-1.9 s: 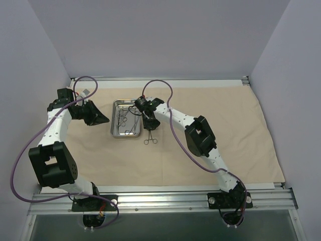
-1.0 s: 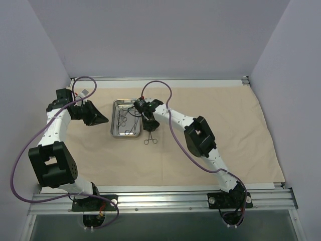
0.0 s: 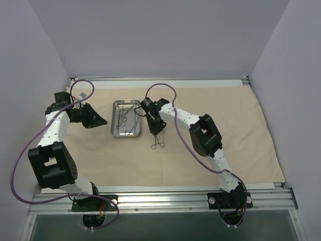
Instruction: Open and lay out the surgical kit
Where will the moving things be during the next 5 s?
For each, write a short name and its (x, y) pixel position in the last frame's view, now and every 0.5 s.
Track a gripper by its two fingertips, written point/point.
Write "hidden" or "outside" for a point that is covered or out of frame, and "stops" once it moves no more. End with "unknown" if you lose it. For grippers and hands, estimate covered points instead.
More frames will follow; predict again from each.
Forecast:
steel ring-handled forceps: (157, 140) (160, 142) (161, 142) (161, 142) (161, 142) (161, 141) (160, 137) (173, 134) (212, 133) (218, 137) (218, 137)
robot's right gripper: (154, 134)/(156, 133) (172, 129)/(173, 128) (165, 130)/(172, 128) (155, 140)/(164, 137) (156, 143)/(163, 141) (158, 145)/(162, 143) (159, 139)/(163, 138) (170, 135)/(174, 134) (215, 129)/(218, 128) (231, 132)/(235, 132) (201, 116)/(207, 116)

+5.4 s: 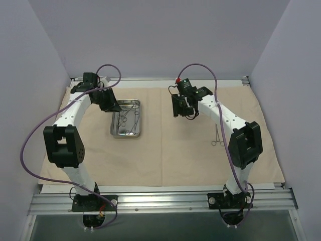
robot's left gripper: (119, 110)/(121, 109) (125, 111)/(128, 111) (118, 107)/(132, 108) (127, 104)/(140, 97) (125, 109)/(129, 101) (123, 106)/(127, 98) (124, 105)/(126, 99) (122, 107)/(124, 101) (123, 111)/(125, 105) (124, 111)/(126, 106) (125, 108)/(126, 107)
robot's right gripper: (175, 115)/(183, 115) (178, 115)/(187, 115) (184, 118)/(193, 119) (187, 117)/(196, 118) (189, 118)/(198, 119) (186, 126)/(194, 126) (186, 127)/(194, 126) (186, 126)/(195, 126) stops

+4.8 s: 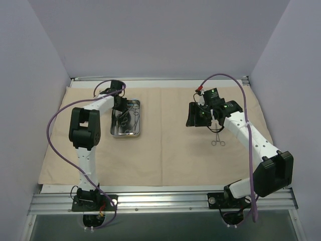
steel ring-handled forceps: (131, 110) (130, 110) (129, 110) (128, 107) (146, 115) (149, 119) (149, 119) (149, 119) (149, 119) (169, 123) (195, 130)
robot's left gripper: (125, 109)/(126, 106) (126, 107)/(126, 107) (126, 109)/(126, 109) (123, 99)/(123, 99) (147, 107)/(147, 107) (149, 112)/(149, 112) (148, 111)/(148, 111) (148, 111)/(148, 111) (148, 110)/(148, 110) (127, 108)/(137, 101) (115, 120)/(127, 114)
robot's right gripper: (187, 125)/(196, 125) (187, 124)/(196, 124) (187, 124)/(196, 124) (183, 119)/(192, 119) (156, 121)/(164, 119) (150, 117)/(158, 117) (147, 118)/(155, 118) (144, 118)/(152, 118) (146, 120)/(148, 120) (154, 121)/(158, 121) (197, 134)/(200, 134)

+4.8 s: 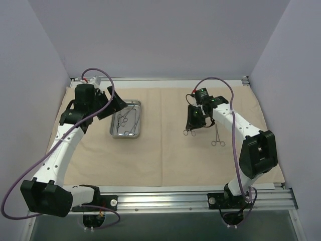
steel ring-handled forceps: (190, 127) (200, 134) (205, 138) stops
robot's left gripper: (113, 110)/(126, 104) (116, 122)/(128, 115) (117, 120)/(128, 114) (118, 121)/(128, 115) (118, 121)/(129, 114) (117, 120)/(126, 116) (119, 112)/(128, 113) (122, 112)/(130, 114) (124, 111)/(131, 113) (127, 116)/(128, 116) (124, 118)/(124, 118)
robot's right gripper: (187, 128)/(190, 129) (200, 138)/(203, 137) (203, 139)/(206, 139) (203, 139)/(207, 139) (203, 139)/(207, 139) (201, 137)/(207, 137) (198, 116)/(205, 117) (197, 122)/(205, 122) (197, 125)/(205, 125) (197, 124)/(205, 125) (192, 122)/(200, 122)

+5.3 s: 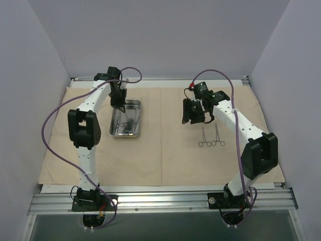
steel ring-handled forceps: (127, 119) (127, 119) (127, 119) (127, 119) (127, 119) (127, 119) (127, 119) (127, 117) (127, 109) (134, 105) (143, 106)
robot's left gripper: (125, 112)/(125, 112) (124, 117)/(128, 116) (125, 124)/(127, 124) (124, 124)/(127, 123) (124, 123)/(127, 122) (123, 123)/(125, 122) (123, 125)/(125, 124) (123, 125)/(123, 125) (122, 113)/(122, 113) (128, 111)/(128, 111) (141, 111)/(141, 111)
robot's right gripper: (183, 122)/(191, 122) (179, 121)/(187, 121) (179, 121)/(187, 122) (181, 121)/(189, 121) (182, 120)/(190, 121) (183, 120)/(190, 121) (182, 121)/(190, 121) (182, 121)/(190, 122) (180, 115)/(188, 115) (167, 106)/(174, 108) (147, 99)/(156, 101)

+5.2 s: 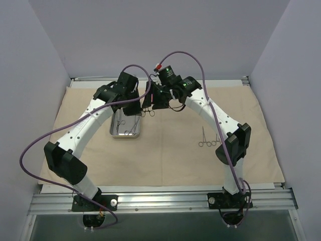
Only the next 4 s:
steel ring-handled forceps: (146, 106) (146, 107) (148, 107) (148, 109) (153, 113) (167, 123) (189, 131) (192, 134) (192, 137)
robot's left gripper: (141, 113)/(141, 113) (141, 114)/(141, 114) (142, 115)/(142, 115) (143, 117)/(143, 117) (139, 116)/(143, 116) (124, 117)/(131, 115) (121, 119)/(127, 116) stops
robot's right gripper: (143, 106)/(153, 108) (145, 107)/(153, 108) (143, 110)/(150, 110) (145, 112)/(149, 112) (145, 116)/(149, 116) (168, 124)/(171, 124) (184, 137)/(188, 137) (189, 136)/(192, 136) (189, 138)/(192, 138)

